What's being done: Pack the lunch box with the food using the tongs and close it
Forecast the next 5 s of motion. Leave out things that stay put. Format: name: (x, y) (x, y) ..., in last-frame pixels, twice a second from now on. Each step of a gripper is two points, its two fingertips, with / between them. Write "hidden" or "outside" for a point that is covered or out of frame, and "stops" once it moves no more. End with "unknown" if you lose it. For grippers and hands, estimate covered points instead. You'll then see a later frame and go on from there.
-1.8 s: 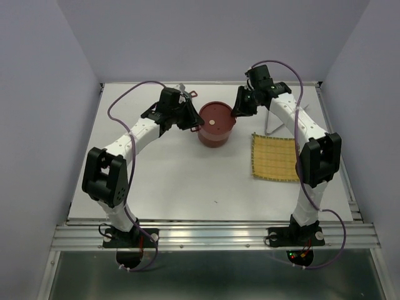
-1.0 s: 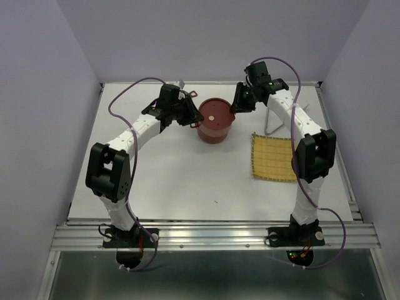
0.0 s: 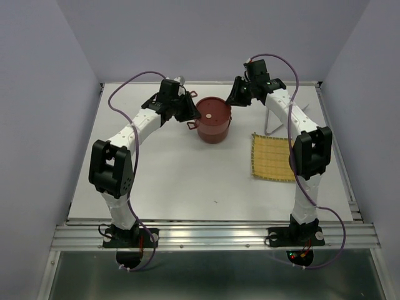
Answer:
dark red lidded lunch box tier with clasps: (212, 116) (213, 113) (214, 113) (216, 112) (217, 113) (217, 114) (217, 114) (217, 114) (217, 118) (216, 126) (214, 130)
dark red lunch box base bowl: (213, 126) (215, 125) (216, 125) (216, 124) (216, 124) (216, 124) (217, 124) (217, 124) (216, 128) (215, 136) (214, 140)
robot's left gripper: (196, 117)/(200, 116) (196, 112)/(201, 110) (196, 111)/(201, 110) (199, 111)/(203, 109) (200, 111)/(204, 110) (200, 112)/(204, 111) (200, 112)/(204, 111) (200, 113)/(204, 111) (199, 116)/(203, 115) (198, 125)/(202, 124) (195, 129)/(201, 127)
robot's right gripper: (225, 103)/(228, 104) (226, 102)/(228, 103) (225, 102)/(229, 103) (226, 100)/(231, 102) (227, 100)/(232, 101) (228, 102)/(233, 104) (228, 103)/(233, 105) (229, 104)/(233, 106) (229, 107)/(233, 109) (230, 121)/(234, 122) (232, 130)/(241, 132)

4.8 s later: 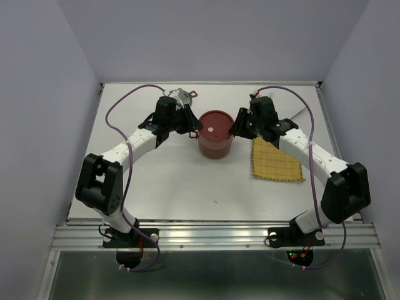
dark red lidded lunch box tier with clasps: (216, 130) (212, 129) (208, 128) (208, 128) (208, 128) (207, 128) (208, 128) (212, 130) stops
dark red lunch box base bowl: (215, 141) (211, 140) (208, 139) (208, 139) (208, 139) (207, 138) (207, 139) (212, 141) stops
robot's left gripper: (197, 128)/(202, 127) (189, 129)/(200, 127) (181, 130)/(194, 128) (183, 127)/(194, 125) (194, 112)/(194, 112) (185, 105)/(185, 105) (194, 114)/(194, 114) (196, 133)/(196, 133) (192, 141)/(192, 141) (196, 147)/(196, 147) (199, 157)/(199, 157)
robot's right gripper: (231, 132)/(237, 133) (237, 120)/(240, 121) (223, 118)/(223, 118) (217, 114)/(217, 114) (218, 121)/(218, 121) (235, 122)/(235, 122) (232, 142)/(232, 142) (231, 141)/(231, 141) (243, 128)/(243, 128) (244, 118)/(244, 118) (243, 119)/(243, 119)

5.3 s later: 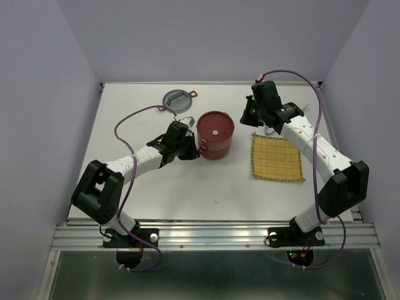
dark red lidded lunch box tier with clasps: (215, 131) (214, 131) (215, 131) (218, 131) (222, 131) (225, 131) (224, 129) (222, 127) stops
dark red lunch box base bowl: (214, 142) (214, 142) (214, 142) (217, 142) (220, 142) (223, 142) (222, 140) (221, 138) stops
robot's left gripper: (199, 155)/(199, 155) (182, 131)/(182, 131) (193, 124)/(193, 124) (204, 140)/(204, 140) (194, 119)/(194, 119) (226, 114)/(226, 114) (227, 121)/(227, 121) stops
robot's right gripper: (241, 120)/(241, 120) (219, 134)/(219, 134) (226, 134)/(226, 134) (239, 124)/(239, 124) (254, 137)/(254, 137) (243, 169)/(243, 169) (235, 162)/(235, 162) (232, 151)/(232, 151) (232, 159)/(232, 159) (227, 147)/(227, 147) (229, 149)/(229, 149)

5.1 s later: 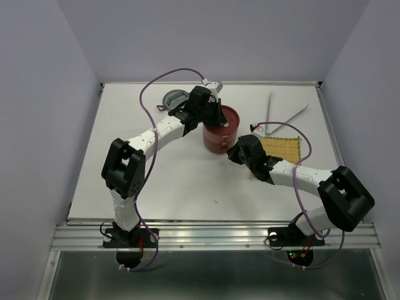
dark red lidded lunch box tier with clasps: (221, 125) (219, 122) (219, 124) (219, 124) (219, 125) (222, 128) (222, 128) (214, 133) (204, 140) stops
dark red lunch box base bowl: (219, 136) (217, 133) (217, 136) (217, 136) (218, 136) (221, 139) (220, 139) (213, 144) (204, 150) stops
robot's left gripper: (226, 122)/(226, 122) (224, 120)/(224, 120) (216, 107)/(216, 107) (201, 90)/(201, 90) (215, 116)/(215, 116) (205, 128)/(205, 128) (199, 116)/(199, 116) (196, 132)/(196, 132) (169, 127)/(169, 127) (174, 127)/(174, 127) (184, 130)/(184, 130)
robot's right gripper: (227, 150)/(227, 150) (221, 144)/(221, 144) (233, 151)/(233, 151) (227, 159)/(227, 159) (226, 151)/(226, 151) (233, 148)/(233, 148) (246, 130)/(246, 130) (221, 112)/(221, 112) (207, 119)/(207, 119) (252, 131)/(252, 131) (235, 156)/(235, 156)

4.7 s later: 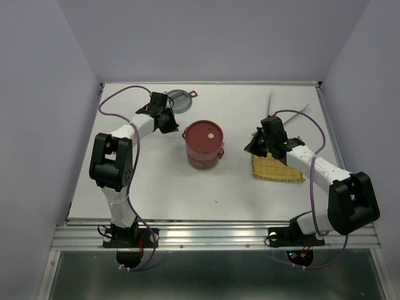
robot's left gripper: (178, 129)/(178, 129) (185, 130)/(185, 130) (184, 131)/(184, 131) (188, 136)/(188, 136) (188, 143)/(188, 143) stops
robot's right gripper: (243, 149)/(243, 149) (234, 159)/(234, 159) (218, 154)/(218, 154) (229, 162)/(229, 162) (233, 164)/(233, 164) (234, 159)/(234, 159) (227, 159)/(227, 159) (231, 156)/(231, 156) (230, 156)/(230, 156) (226, 155)/(226, 155) (236, 153)/(236, 153)

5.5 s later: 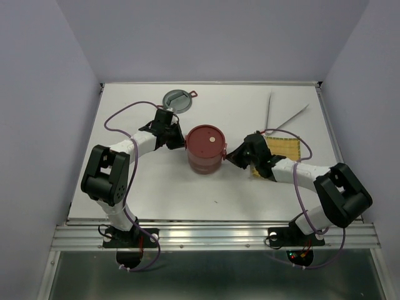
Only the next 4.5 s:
dark red lidded lunch box tier with clasps: (206, 145) (206, 145) (204, 141) (204, 136) stops
dark red lunch box base bowl: (205, 156) (206, 156) (204, 152) (205, 147) stops
robot's left gripper: (187, 145)/(187, 145) (188, 145)/(188, 145) (188, 145)/(188, 145) (188, 147)/(188, 147) (189, 148)/(189, 148) (188, 148)/(188, 148) (186, 147)/(186, 147) (183, 146)/(183, 146) (172, 141)/(172, 141) (173, 133)/(173, 133)
robot's right gripper: (224, 157)/(224, 157) (235, 153)/(235, 153) (237, 158)/(237, 158) (222, 153)/(222, 153) (247, 143)/(247, 143) (225, 129)/(225, 129) (227, 133)/(227, 133) (231, 132)/(231, 132) (237, 125)/(237, 125) (199, 113)/(199, 113)

